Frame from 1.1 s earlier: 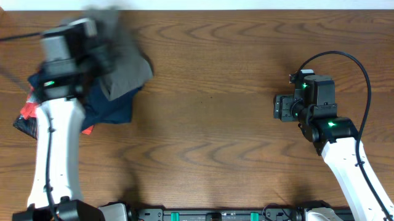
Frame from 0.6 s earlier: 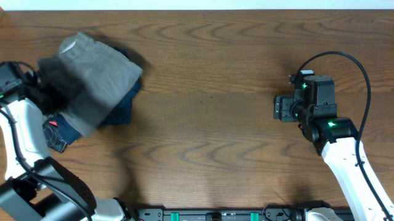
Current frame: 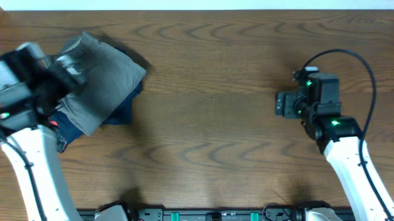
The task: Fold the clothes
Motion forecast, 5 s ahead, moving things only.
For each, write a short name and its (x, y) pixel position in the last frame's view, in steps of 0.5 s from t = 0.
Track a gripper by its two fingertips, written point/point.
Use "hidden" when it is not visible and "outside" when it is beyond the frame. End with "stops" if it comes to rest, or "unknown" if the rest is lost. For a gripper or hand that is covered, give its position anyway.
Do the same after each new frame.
robot's left gripper: (58, 80)/(85, 62) (116, 118)/(148, 111) (99, 136)/(136, 136) (99, 161)/(136, 162) (102, 169)/(138, 169) (102, 169)/(138, 169) (102, 169)/(138, 169) (102, 169)/(138, 169) (100, 160)/(137, 160) (110, 136)/(142, 136) (109, 125)/(141, 126)
robot's right gripper: (277, 96)/(306, 95) (303, 98)/(338, 104) (311, 122)/(349, 129) (302, 152)/(337, 159) (301, 145)/(337, 151) (288, 120)/(325, 116) (282, 125)/(317, 121) stops

